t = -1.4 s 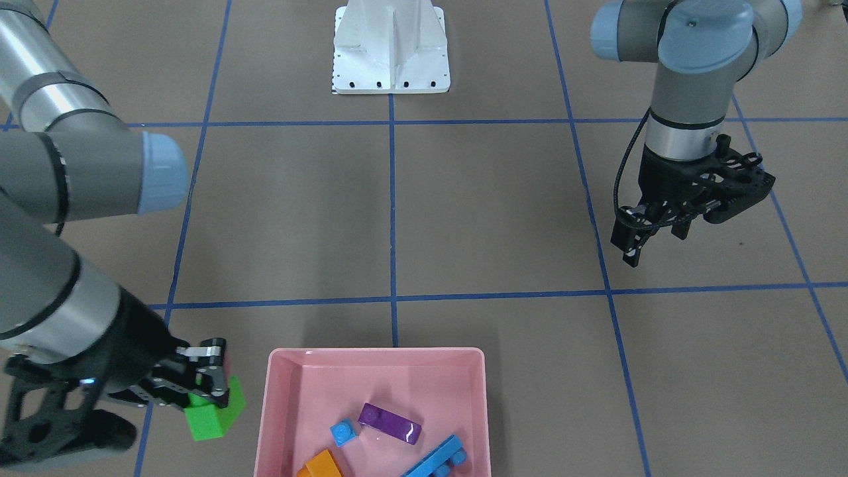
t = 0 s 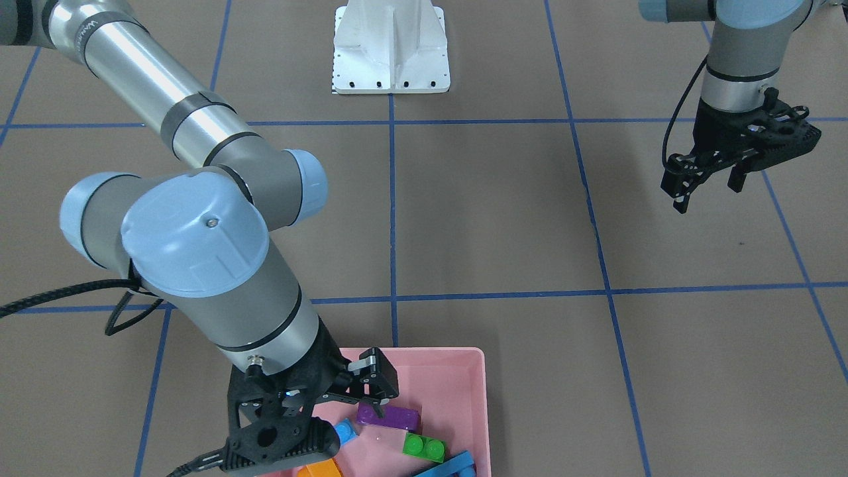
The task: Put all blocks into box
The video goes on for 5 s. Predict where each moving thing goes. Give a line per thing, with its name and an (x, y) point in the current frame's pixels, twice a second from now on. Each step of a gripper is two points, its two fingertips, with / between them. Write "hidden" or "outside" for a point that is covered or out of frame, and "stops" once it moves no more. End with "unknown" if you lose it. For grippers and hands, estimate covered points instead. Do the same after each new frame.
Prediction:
robot's left gripper: (732, 191)/(681, 210) (744, 190)/(693, 209) (806, 181)/(744, 199) (837, 175)/(773, 190) outside/(815, 167) outside outside outside stops
robot's right gripper: (378, 410)/(304, 427) (205, 410)/(124, 429) (8, 364)/outside outside outside outside outside outside outside outside outside

